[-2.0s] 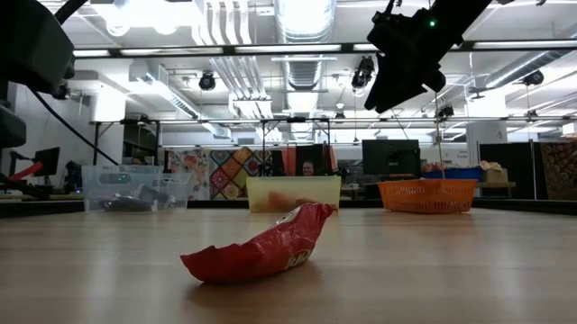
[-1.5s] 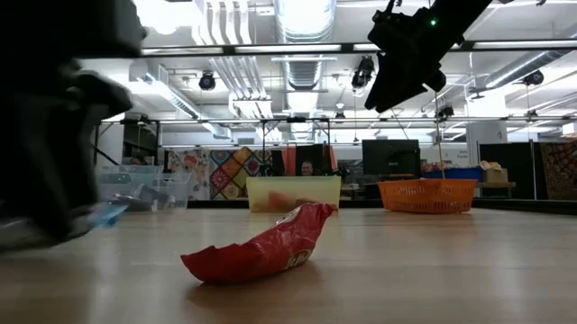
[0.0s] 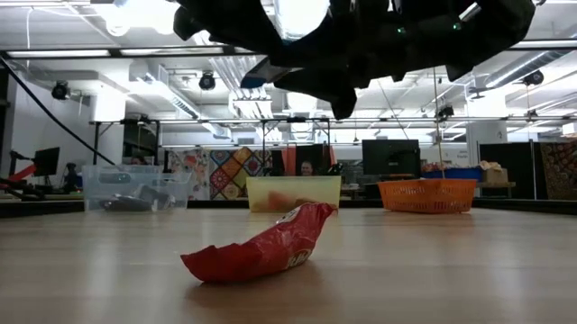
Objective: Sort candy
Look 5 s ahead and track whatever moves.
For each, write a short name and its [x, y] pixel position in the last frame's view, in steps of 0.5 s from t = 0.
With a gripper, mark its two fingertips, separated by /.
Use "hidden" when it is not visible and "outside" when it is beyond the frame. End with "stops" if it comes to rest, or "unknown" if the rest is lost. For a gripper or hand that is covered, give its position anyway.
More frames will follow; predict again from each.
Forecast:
red KitKat candy: [261, 247] [261, 247] [261, 247] [261, 247] [261, 247] [261, 247] [261, 247] [261, 247] [250, 248] [231, 250] [212, 252]
blue and silver wrapped candy: [270, 69] [275, 68] [307, 89] [375, 137] hidden hidden hidden hidden hidden hidden hidden
robot's left gripper: [276, 51]/[280, 50] [283, 41]/[288, 39] [279, 39]/[286, 36] [256, 38]/[264, 35] [258, 45]/[266, 43] [255, 64]/[255, 55] [237, 95]/[235, 75] [226, 120]/[227, 100] [230, 108]/[229, 91] [213, 94]/[210, 84] [159, 98]/[143, 87]
robot's right gripper: [273, 64]/[276, 82] [272, 56]/[274, 72] [278, 76]/[278, 78] [397, 141]/[398, 140] [407, 155]/[415, 154] [391, 154]/[400, 157] [397, 130]/[395, 136] [395, 116]/[368, 121] [333, 214]/[303, 203] [286, 216]/[286, 216] [287, 164]/[286, 163]

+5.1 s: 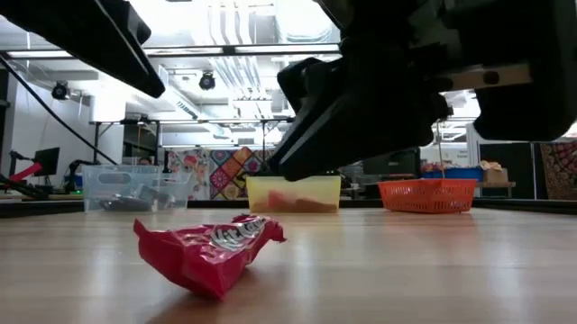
red KitKat candy: [208, 253] [187, 247] [215, 154] [259, 127] [284, 179] [294, 200] stops
robot's left gripper: [159, 93]/[143, 82] [163, 89]/[149, 78] [155, 89]/[138, 85] [172, 10]/[159, 5] [173, 48]/[165, 42] [143, 60]/[131, 53] [143, 80]/[132, 70] [149, 99]/[142, 89] [150, 107]/[143, 98] stops
robot's right gripper: [285, 167]/[278, 166] [247, 267]/[217, 236] [242, 190]/[239, 189] [302, 120]/[302, 120] [313, 149]/[317, 154] [343, 116]/[340, 122] [417, 92]/[408, 99] [440, 87]/[427, 93] [439, 88]/[427, 93] [439, 88]/[427, 94] [444, 87]/[436, 94]

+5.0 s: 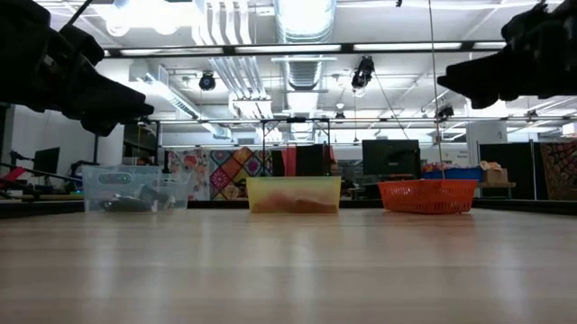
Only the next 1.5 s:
robot's right gripper: [444, 87]/[436, 94] [474, 72]/[455, 78] [508, 60]/[477, 65] [508, 66]/[475, 76]

